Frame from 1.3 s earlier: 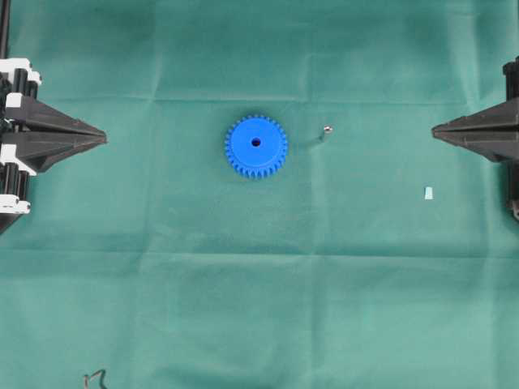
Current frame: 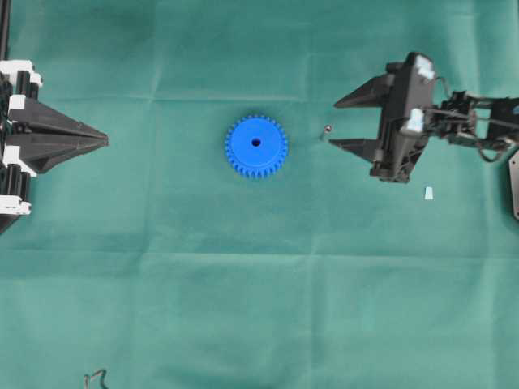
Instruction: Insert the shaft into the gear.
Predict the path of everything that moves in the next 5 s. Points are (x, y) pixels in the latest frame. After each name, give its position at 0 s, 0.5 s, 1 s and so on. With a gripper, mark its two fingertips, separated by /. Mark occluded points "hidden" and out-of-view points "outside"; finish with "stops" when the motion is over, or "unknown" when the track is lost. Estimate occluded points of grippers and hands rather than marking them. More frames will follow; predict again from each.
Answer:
small metal shaft: (326, 132) (326, 132) (326, 132) (321, 122) (299, 122) (276, 124) (255, 131) (255, 136) (255, 140) stops
robot's right gripper: (322, 152)/(330, 113) (312, 156)/(321, 122) (315, 143)/(317, 135) (314, 134)/(316, 125) (314, 127)/(316, 118) (257, 140)/(258, 131) (246, 140)/(247, 131) (243, 149)/(245, 141) (245, 152)/(246, 144) (245, 152)/(247, 144) (241, 168)/(252, 123)

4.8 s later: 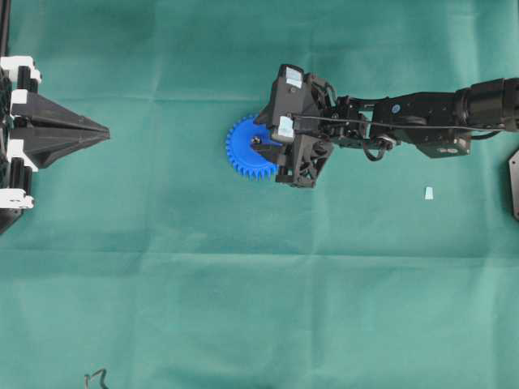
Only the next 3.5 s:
robot's right gripper: (242, 166)/(251, 126) (243, 168)/(253, 121) (281, 152)/(290, 98) (385, 155)/(390, 95) (437, 151)/(441, 89) (435, 151)/(439, 90) stops

